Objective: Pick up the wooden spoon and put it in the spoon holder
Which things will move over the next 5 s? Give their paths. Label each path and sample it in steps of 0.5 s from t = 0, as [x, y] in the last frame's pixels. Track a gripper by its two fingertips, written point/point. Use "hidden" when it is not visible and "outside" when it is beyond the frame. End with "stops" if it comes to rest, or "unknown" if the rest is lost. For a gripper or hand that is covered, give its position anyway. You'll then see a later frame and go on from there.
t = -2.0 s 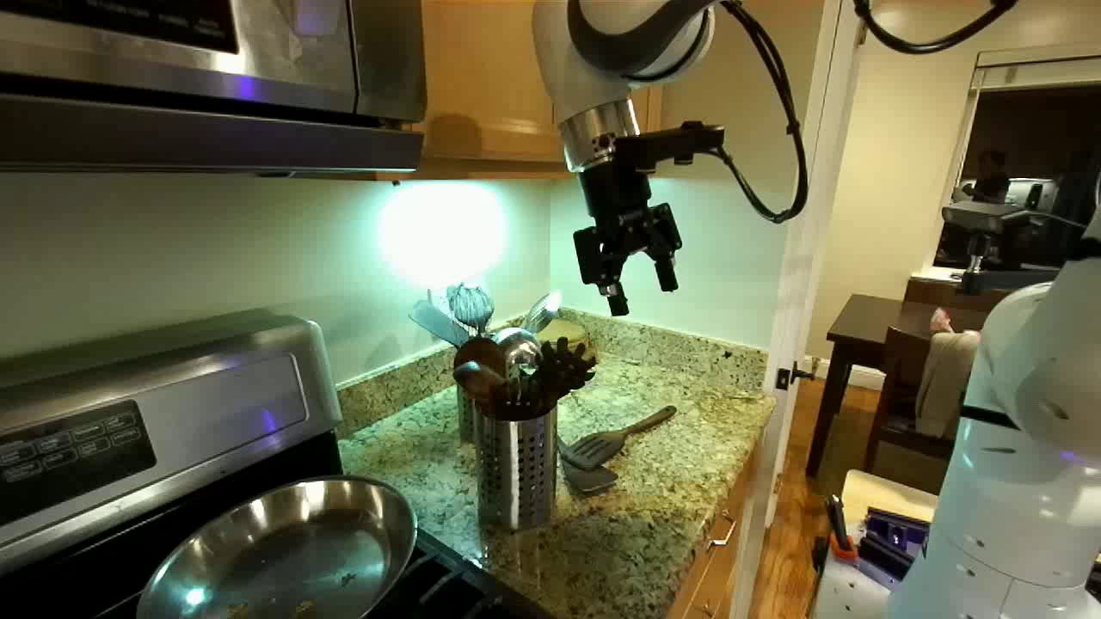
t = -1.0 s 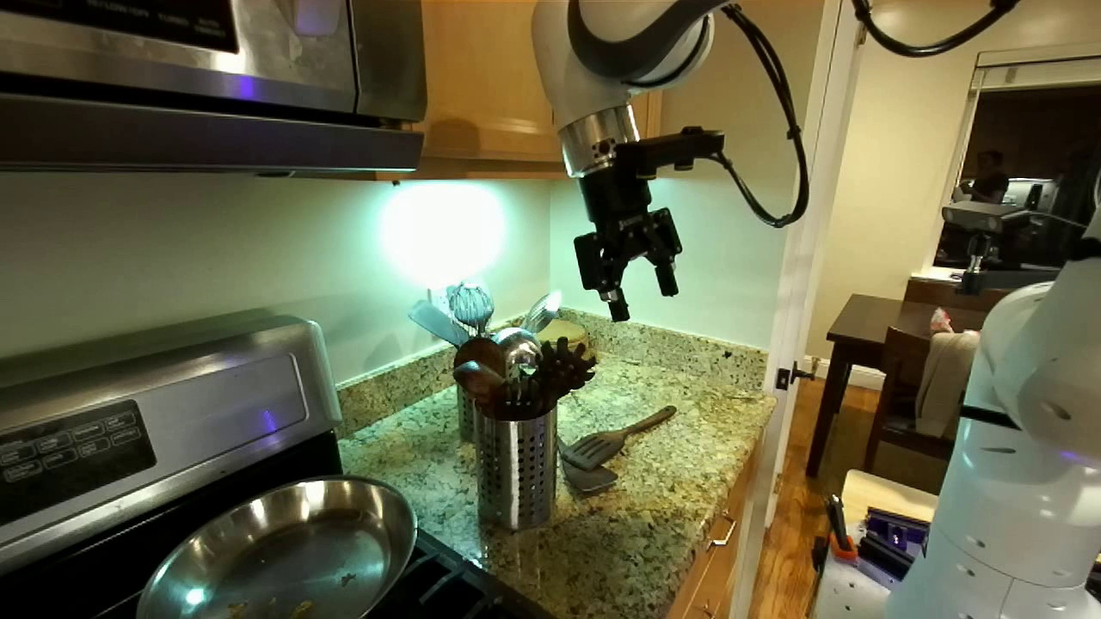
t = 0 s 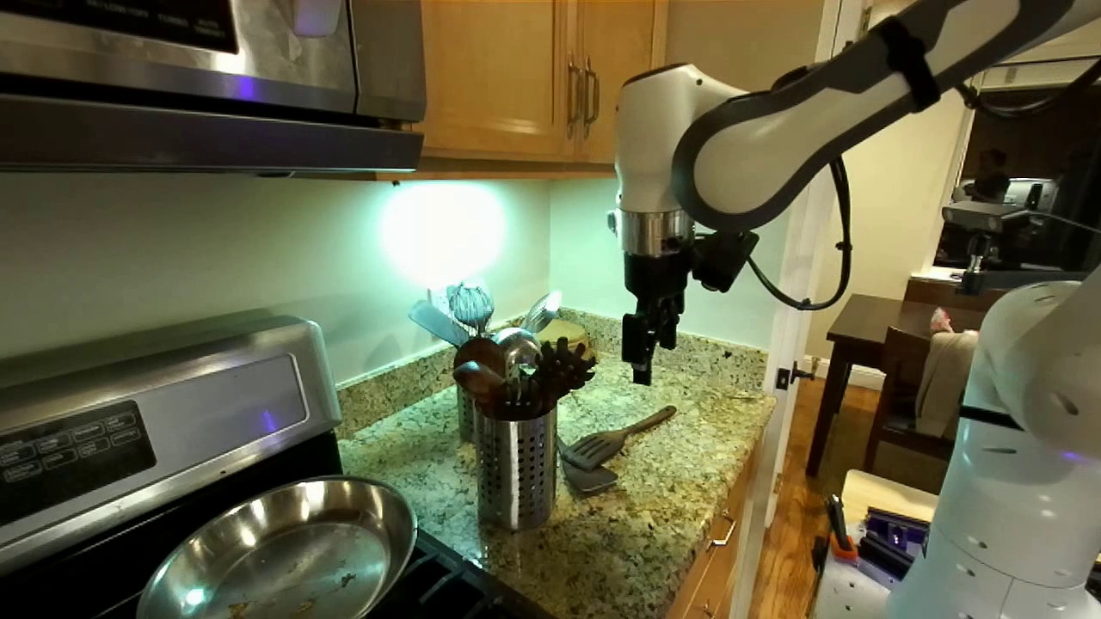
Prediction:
gripper: [665, 346]/[643, 379] [665, 349]/[645, 382] [658, 354]/[642, 390] [635, 374]/[627, 414] [624, 389]/[624, 432] [621, 385]/[623, 428] [611, 401]/[621, 446] [618, 433]/[633, 478] [624, 449]/[642, 496] [614, 444]/[630, 492] [599, 454]/[616, 501]

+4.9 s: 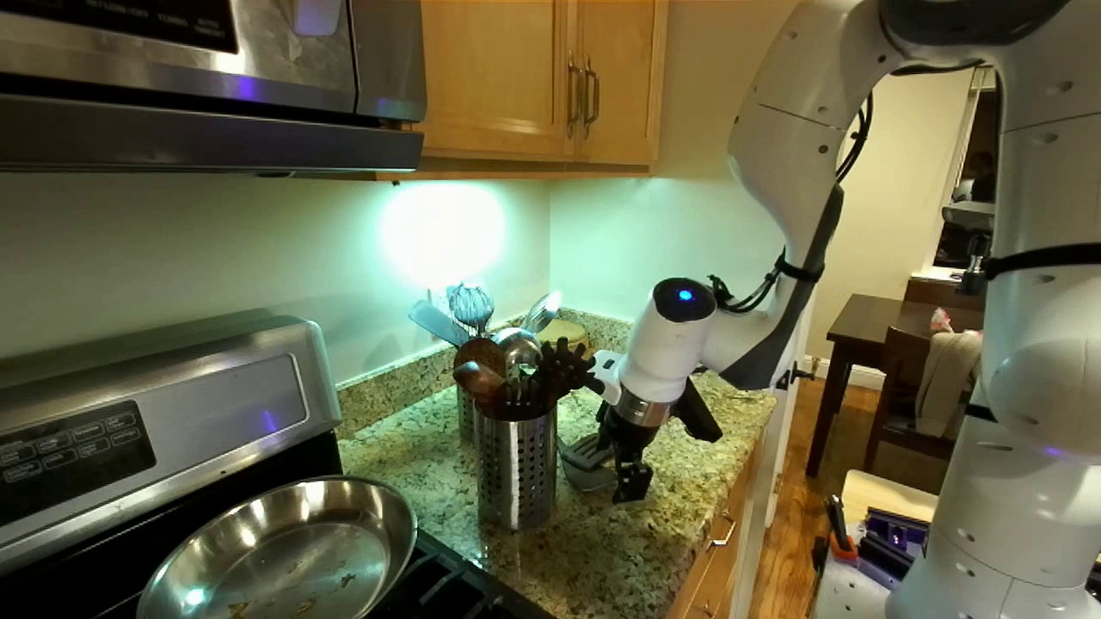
solid wooden spoon: [569, 457] [569, 457] [569, 457] [568, 453] [569, 447] [579, 436] [589, 424] [595, 416] stops
slotted wooden spatula: [616, 438] [616, 438] [616, 438] [616, 436] [617, 432] [624, 424] [632, 415] stops
gripper: [602, 450]/[619, 497] [592, 459]/[608, 505] [587, 468]/[597, 497] [581, 467]/[587, 484] [585, 463]/[591, 478] [613, 443]/[617, 454] [621, 422]/[622, 426] [614, 407]/[618, 421] [621, 422]/[634, 457] [614, 417]/[630, 460] [614, 426]/[632, 468]

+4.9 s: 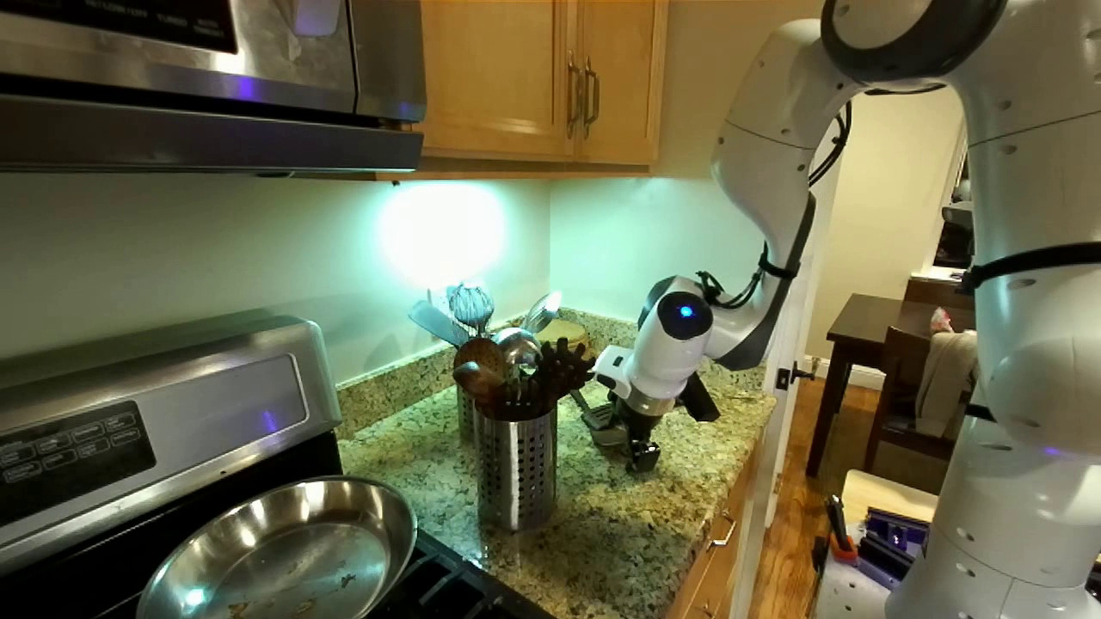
solid wooden spoon: [595, 416] [595, 416] [590, 413] [585, 409] [583, 406] [582, 401] [581, 395] [580, 389] [581, 381] stops
gripper: [613, 424]/[631, 466] [613, 434]/[624, 461] [608, 428]/[613, 440] [606, 421]/[610, 431] [609, 412]/[612, 419] [609, 402]/[612, 409] [612, 391]/[614, 398] [612, 379]/[614, 385] [616, 365]/[617, 371] [613, 353]/[614, 358] [614, 354]/[614, 359]

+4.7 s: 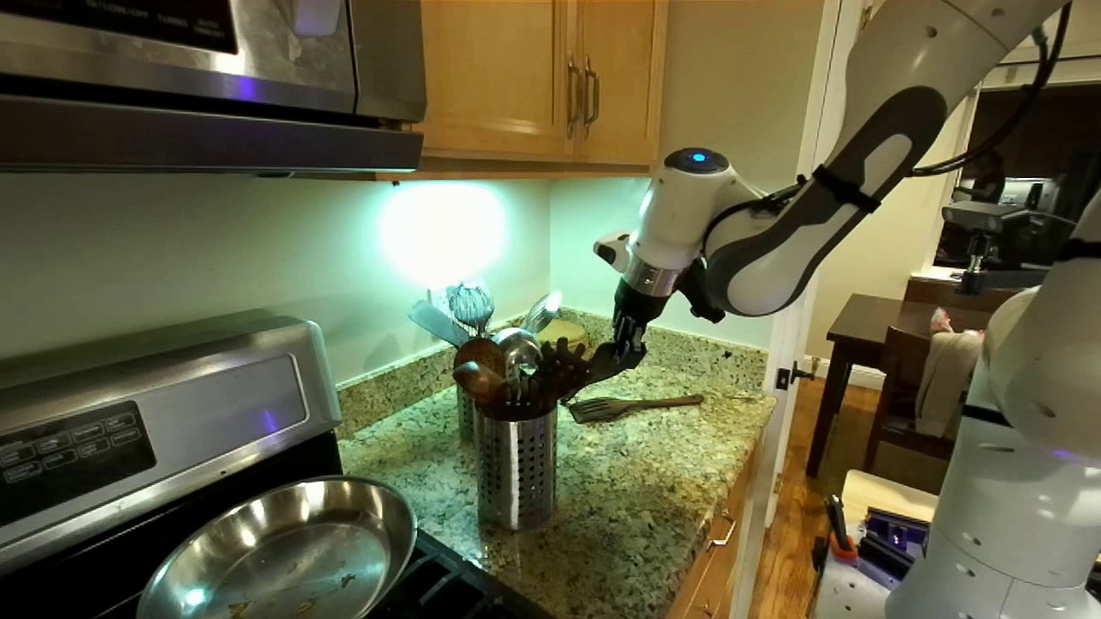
solid wooden spoon: [580, 375] [577, 372] [573, 368] [595, 344] [611, 306] [621, 293] [630, 300] [645, 287] [665, 249] [664, 233] [638, 243]
gripper: [614, 355]/[614, 359] [613, 355]/[614, 360] [597, 348]/[598, 353] [626, 311]/[628, 316] [644, 258]/[647, 263] [662, 229]/[666, 234] [660, 238]/[664, 242] [706, 229]/[714, 232] [729, 160]/[739, 161] [695, 153]/[705, 153] [667, 158]/[677, 158]

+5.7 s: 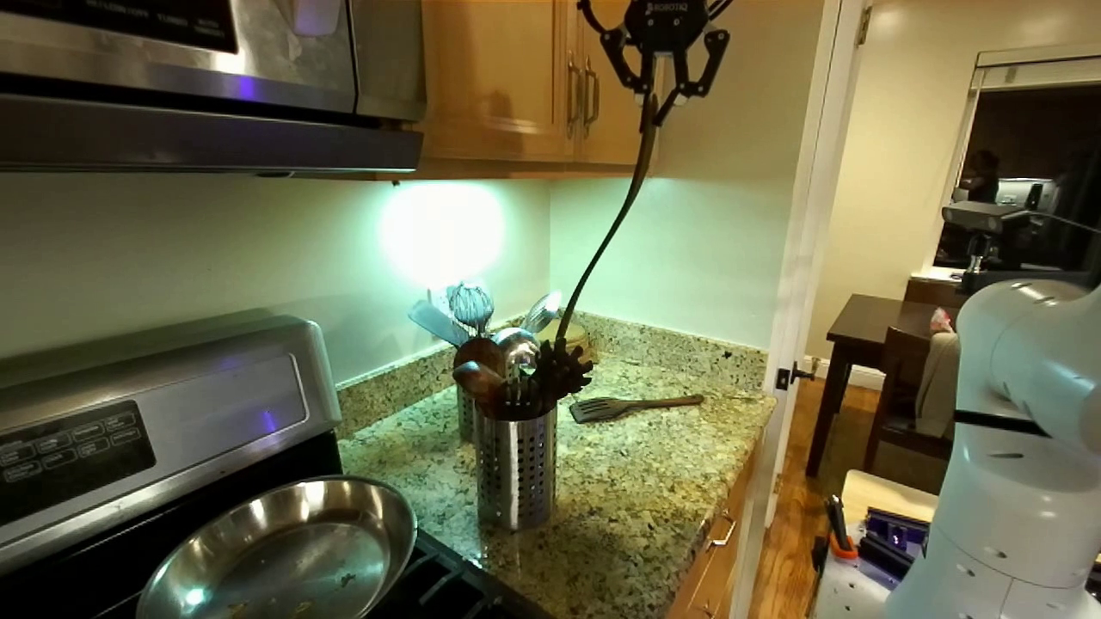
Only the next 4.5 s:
solid wooden spoon: [614, 225] [584, 248] [574, 293] [559, 333] [541, 370] [529, 396] [519, 418] [514, 430] stops
perforated steel utensil holder: [516, 463] [516, 463] [519, 470] [518, 479] [516, 487] [511, 497] stops
gripper: [646, 132]/[655, 133] [609, 153]/[618, 154] [591, 210]/[600, 210] [572, 253]/[580, 252] [551, 287]/[560, 287] [537, 319]/[545, 319] [520, 337]/[548, 335] [501, 302]/[570, 304] [535, 253]/[622, 269] [581, 236]/[663, 260]

